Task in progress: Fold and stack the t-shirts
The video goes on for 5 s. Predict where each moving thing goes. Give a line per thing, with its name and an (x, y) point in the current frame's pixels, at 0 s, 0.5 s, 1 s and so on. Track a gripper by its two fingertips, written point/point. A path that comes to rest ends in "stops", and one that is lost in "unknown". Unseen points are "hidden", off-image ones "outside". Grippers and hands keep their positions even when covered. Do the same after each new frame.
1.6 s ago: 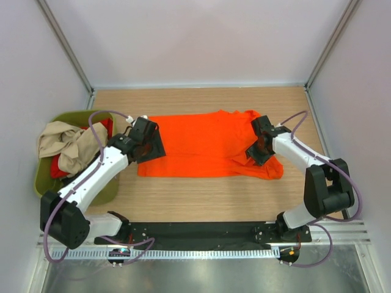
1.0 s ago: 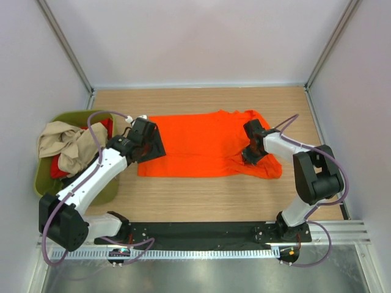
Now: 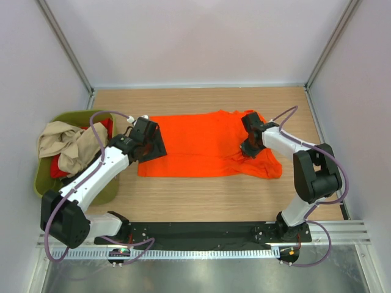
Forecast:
robot's left gripper: (152, 157)/(165, 153) (152, 158)/(165, 153) (153, 159)/(165, 154) (153, 161)/(165, 156) (154, 162)/(166, 157) (157, 172)/(169, 168) (157, 169)/(167, 166) (160, 167)/(161, 166) (167, 153)/(179, 149) (220, 144)/(230, 144) (227, 144)/(235, 144)
robot's right gripper: (244, 155)/(244, 155) (240, 151)/(240, 151) (236, 147)/(236, 147) (234, 143)/(234, 143) (233, 140)/(241, 144) (285, 160)/(291, 167) (281, 167)/(284, 171) (289, 172)/(289, 172) (280, 149)/(287, 154) (258, 140)/(263, 143) (255, 142)/(259, 144)

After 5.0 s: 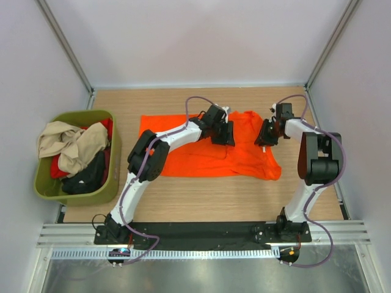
robot's left gripper: (227, 144)/(235, 144) (231, 146)/(231, 146) (228, 141)/(228, 141) (225, 145)/(232, 146) (229, 146)/(229, 146) (226, 141)/(226, 141) (222, 139)/(222, 139) (220, 140)/(220, 140) (204, 130)/(213, 128) (185, 117)/(193, 114) (172, 124)/(181, 120)
robot's right gripper: (255, 143)/(259, 144) (255, 143)/(255, 143) (254, 138)/(254, 138) (254, 138)/(254, 138) (255, 137)/(255, 137) (253, 130)/(253, 130) (248, 128)/(248, 128) (241, 130)/(242, 130) (241, 93)/(250, 95) (241, 107)/(249, 108) (242, 112)/(242, 112)

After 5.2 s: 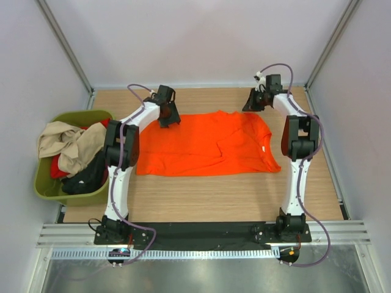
robot's left gripper: (170, 127)/(179, 123) (170, 127)/(179, 123) (171, 127)/(179, 123) (171, 127)/(179, 123) (171, 127)/(179, 123) (173, 129)/(181, 125) (172, 130)/(181, 125) (153, 112)/(164, 109) (144, 114)/(153, 112) (144, 118)/(153, 117) (144, 119)/(153, 118)
robot's right gripper: (243, 109)/(243, 109) (244, 95)/(248, 95) (247, 114)/(249, 114) (252, 111)/(252, 111) (254, 121)/(254, 121) (247, 113)/(255, 114) (240, 113)/(245, 113) (246, 112)/(246, 112) (251, 107)/(251, 107) (247, 112)/(252, 113) (251, 111)/(255, 112)

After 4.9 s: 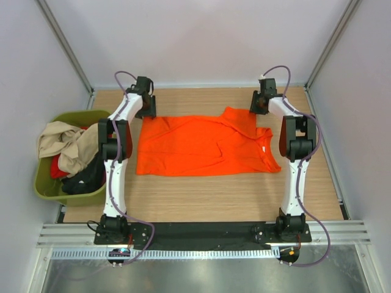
robot's left gripper: (144, 119)/(153, 118) (144, 119)/(151, 118) (148, 118)/(148, 118) (149, 118)/(149, 118) (148, 114)/(148, 114) (146, 114)/(146, 114) (144, 117)/(144, 117) stops
robot's right gripper: (250, 111)/(255, 112) (251, 111)/(256, 112) (252, 109)/(258, 110) (254, 110)/(254, 110) (257, 102)/(257, 102) (260, 96)/(260, 96) (263, 92)/(266, 92) (255, 112)/(260, 113) (254, 112)/(259, 113) (254, 110)/(254, 110) (266, 98)/(266, 98)

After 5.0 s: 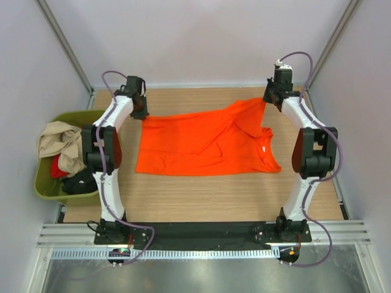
orange t-shirt: (209, 141) (208, 149) (208, 151) stops
robot's left gripper: (144, 119)/(144, 119) (140, 130)/(140, 130) (139, 135)/(139, 135) (134, 140)/(139, 140) (151, 136)/(155, 135) (149, 147)/(153, 146) (146, 145)/(151, 144) (145, 140)/(150, 139) (148, 139)/(153, 138) (148, 136)/(153, 135) (149, 135)/(154, 134)
robot's right gripper: (266, 97)/(266, 97) (270, 116)/(270, 116) (272, 138)/(272, 138) (272, 148)/(276, 149) (252, 138)/(256, 139) (238, 138)/(244, 138) (239, 143)/(239, 143) (240, 143)/(240, 143) (237, 145)/(243, 145) (239, 145)/(239, 145) (240, 141)/(240, 141)

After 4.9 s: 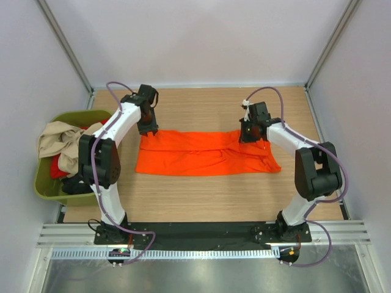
robot's left gripper: (149, 135)/(154, 134) (151, 134)/(156, 133) (157, 138)/(162, 136) (168, 138)/(173, 136) (226, 152)/(232, 151) (231, 156)/(237, 156) (235, 159)/(240, 159) (236, 163)/(242, 163) (230, 167)/(236, 166) (229, 165)/(236, 163) (231, 165)/(238, 164)
robot's right gripper: (240, 141)/(240, 141) (238, 161)/(238, 161) (235, 155)/(242, 156) (257, 144)/(265, 146) (259, 153)/(266, 156) (262, 160)/(267, 162) (264, 162)/(267, 164) (264, 163)/(269, 165) (263, 164)/(268, 166) stops

